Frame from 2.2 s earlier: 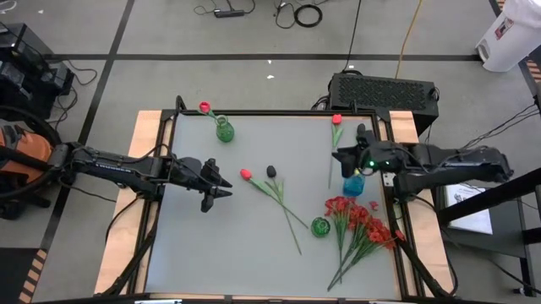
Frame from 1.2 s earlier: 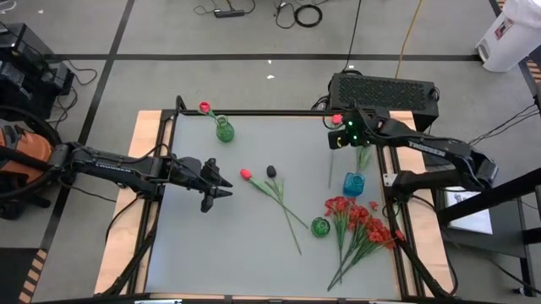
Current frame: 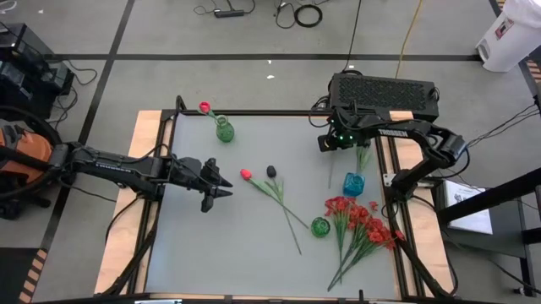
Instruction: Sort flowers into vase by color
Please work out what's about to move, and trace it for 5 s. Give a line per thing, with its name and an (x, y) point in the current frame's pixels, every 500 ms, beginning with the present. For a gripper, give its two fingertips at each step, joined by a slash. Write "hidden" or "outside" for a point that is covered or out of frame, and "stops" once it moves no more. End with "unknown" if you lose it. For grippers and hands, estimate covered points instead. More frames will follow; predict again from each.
red tulip: (334, 147) (334, 147) (334, 147) (334, 147) (333, 147) (333, 148) (332, 148) (330, 149) (330, 149) (328, 147) (319, 140)
robot's right gripper: (329, 146)/(335, 145) (329, 148)/(335, 147) (331, 151)/(337, 150) (329, 153)/(334, 152) (327, 153)/(332, 152) (327, 154)/(332, 152) (329, 152)/(329, 152) (329, 153)/(330, 153) (329, 154)/(329, 154) (329, 151)/(329, 151) (321, 146)/(321, 146)

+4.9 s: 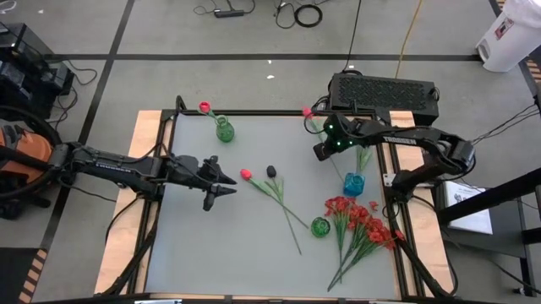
red tulip: (322, 142) (308, 132) (294, 141) (280, 155) (272, 164) (269, 171) (268, 172) stops
robot's left gripper: (237, 184)/(236, 191) (241, 179)/(240, 187) (242, 175)/(240, 183) (241, 170)/(240, 179) (249, 170)/(247, 179) (255, 167)/(255, 177) (266, 171)/(264, 180) (271, 175)/(269, 184) (272, 175)/(270, 184) (272, 173)/(270, 183) (272, 178)/(272, 180)
robot's right gripper: (323, 148)/(323, 148) (311, 142)/(311, 142) (298, 157)/(298, 157) (286, 171)/(286, 171) (273, 175)/(273, 175) (271, 183)/(271, 183) (271, 184)/(271, 184) (271, 184)/(271, 184) (272, 185)/(272, 185) (272, 190)/(272, 190) (272, 190)/(272, 190)

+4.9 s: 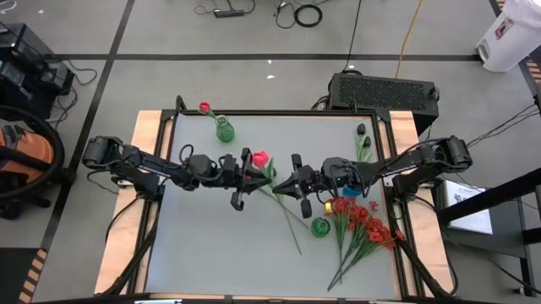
red tulip: (269, 175) (269, 178) (265, 176) (252, 162) (224, 144) (201, 116) (204, 99) (207, 83) (210, 67) (221, 76) (222, 82)
robot's left gripper: (272, 177)/(272, 181) (272, 179)/(272, 179) (269, 178)/(269, 178) (254, 162)/(254, 162) (228, 144)/(228, 145) (207, 116)/(207, 117) (196, 92)/(196, 92) (211, 73)/(211, 73) (212, 69)/(212, 69) (221, 77)/(222, 78) (222, 83)/(223, 83)

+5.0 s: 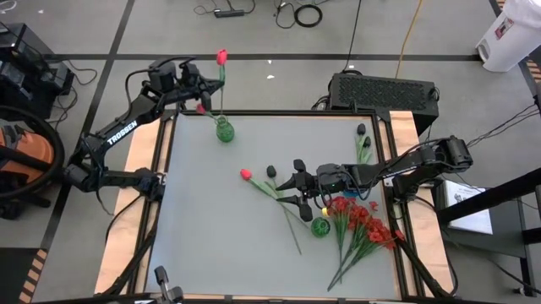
red tulip: (222, 82) (222, 84) (224, 92) (226, 100) stops
robot's left gripper: (222, 83)/(223, 83) (223, 84)/(223, 85) (217, 80)/(219, 84) (210, 77)/(212, 81) (198, 80)/(201, 85) (200, 112)/(201, 116) (202, 142)/(201, 147) (212, 158)/(211, 163) (220, 166)/(219, 171) (224, 177)/(223, 183) (229, 185)/(228, 191)
robot's right gripper: (276, 199)/(275, 190) (276, 199)/(275, 190) (277, 199)/(276, 190) (277, 199)/(276, 191) (277, 199)/(276, 190) (278, 200)/(278, 192) (283, 197)/(284, 189) (282, 200)/(283, 193) (278, 204)/(280, 197) (281, 206)/(283, 199) (286, 214)/(288, 207)

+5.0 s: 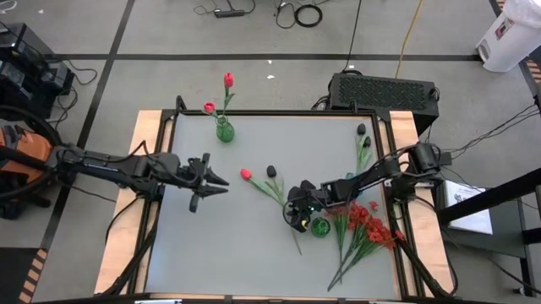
red tulip: (270, 195) (270, 195) (266, 203) (267, 192) (269, 177) (270, 159) (264, 144) (254, 154) (252, 167) (251, 176) (250, 178)
robot's left gripper: (229, 185)/(228, 191) (230, 190)/(228, 196) (229, 192)/(227, 199) (229, 192)/(227, 198) (230, 190)/(228, 197) (228, 180)/(226, 187) (227, 178)/(225, 186) (231, 176)/(230, 183) (243, 171)/(242, 179) stops
robot's right gripper: (286, 214)/(288, 207) (288, 214)/(290, 209) (290, 213)/(290, 213) (290, 213)/(290, 213) (288, 200)/(288, 200) (296, 176)/(296, 176) (288, 166)/(288, 166) (279, 173)/(279, 173) (278, 184)/(278, 184) (279, 189)/(279, 189) (279, 191)/(279, 191)

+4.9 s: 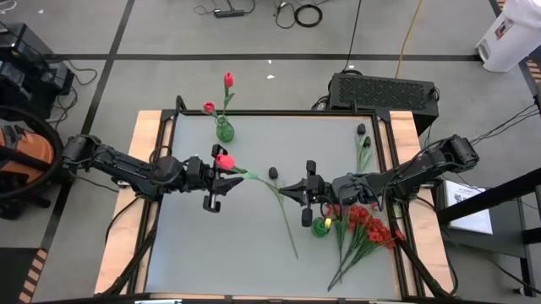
red tulip: (251, 177) (247, 182) (247, 181) (247, 180) (247, 180) (243, 178) (229, 169) (207, 151) (185, 133) (152, 112) (135, 90)
robot's left gripper: (244, 172)/(243, 180) (244, 172)/(243, 180) (245, 173)/(244, 180) (245, 173)/(244, 181) (245, 177)/(245, 178) (241, 176)/(241, 176) (229, 166)/(229, 166) (206, 144)/(206, 144) (184, 132)/(184, 132) (152, 110)/(152, 111) (134, 84)/(135, 85)
robot's right gripper: (279, 190)/(279, 190) (274, 198)/(274, 198) (274, 193)/(274, 193) (274, 193)/(274, 193) (274, 193)/(274, 193) (274, 198)/(275, 189) (273, 199)/(275, 187) stops

